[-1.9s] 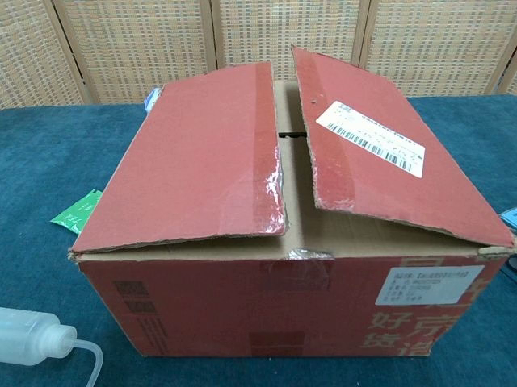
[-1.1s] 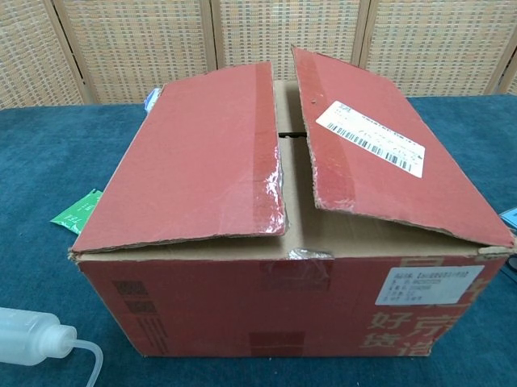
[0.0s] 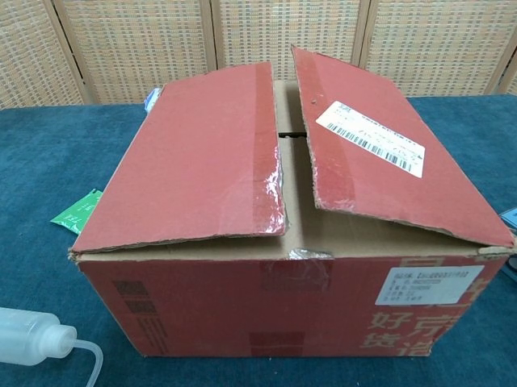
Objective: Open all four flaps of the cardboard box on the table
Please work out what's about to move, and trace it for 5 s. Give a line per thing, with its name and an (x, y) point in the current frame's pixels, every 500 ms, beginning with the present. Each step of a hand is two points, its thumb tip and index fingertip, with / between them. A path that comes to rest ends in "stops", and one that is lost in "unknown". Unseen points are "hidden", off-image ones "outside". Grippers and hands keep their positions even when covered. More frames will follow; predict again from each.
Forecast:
red cardboard box: (289, 210) (289, 210) (289, 210) (289, 210) (289, 210) (290, 210) (291, 210) (291, 209) (297, 202) stops
right robot hand: outside outside (380, 0)/(280, 4) (341, 41)/(268, 70) (329, 79)/(271, 112) (332, 88)/(292, 129) (342, 73)/(312, 120) (374, 14)/(338, 70) (422, 2)/(383, 23) (477, 0)/(436, 0) outside

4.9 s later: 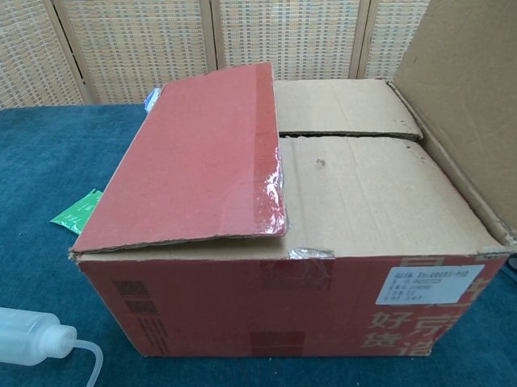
red cardboard box: (299, 202) (292, 209) (289, 212) (289, 212) (289, 212) (289, 212) (289, 212) (289, 212) (288, 211) (288, 211) (279, 205)
left robot hand: outside outside outside (9, 13)/(128, 38) (96, 13)/(189, 54) (204, 35)/(268, 85) (260, 72)/(313, 119) (258, 78)/(295, 131) (243, 50)/(274, 111) (206, 13)/(247, 62) (133, 0)/(179, 19)

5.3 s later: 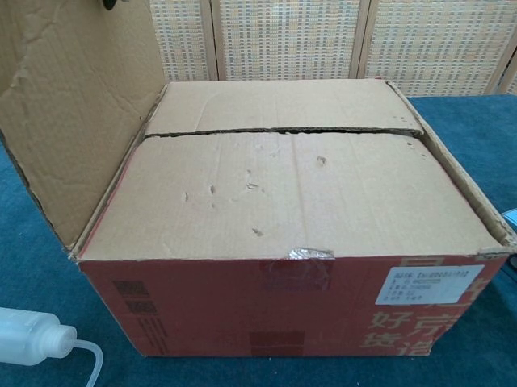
red cardboard box: (271, 198) (273, 206) (281, 215) (281, 216) (281, 216) (281, 216) (281, 216) (281, 211) (281, 199) stops
left robot hand: (81, 0)/(125, 0) outside outside (65, 86)/(132, 0) (113, 107)/(180, 17) (155, 131)/(214, 42) (173, 138)/(223, 47) (171, 106)/(215, 28) (158, 44)/(202, 0) outside outside

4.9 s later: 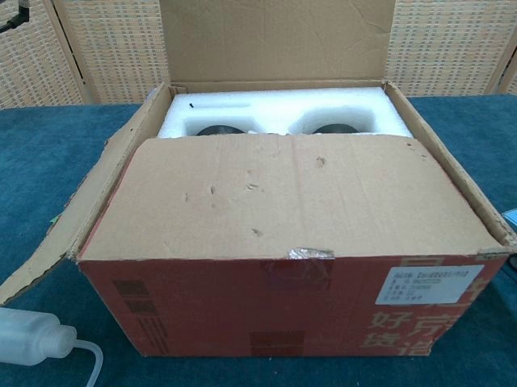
red cardboard box: (281, 193) (281, 212) (281, 216) (281, 216) (281, 216) (281, 216) (281, 215) (281, 208) (281, 192) (277, 180) (277, 215)
left robot hand: outside outside (173, 23)/(196, 3) (180, 51)/(195, 61) (194, 96)/(204, 108) (205, 122)/(212, 132) (206, 115)/(217, 131) (190, 34)/(215, 85) (166, 1)/(205, 43) (129, 0)/(179, 33) (96, 0)/(144, 104)

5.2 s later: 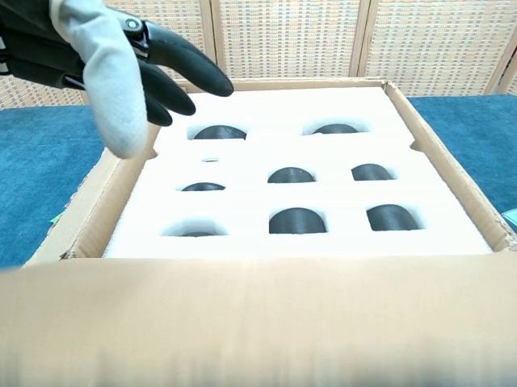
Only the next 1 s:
left robot hand: (85, 0)/(129, 150) (65, 0)/(120, 86) outside

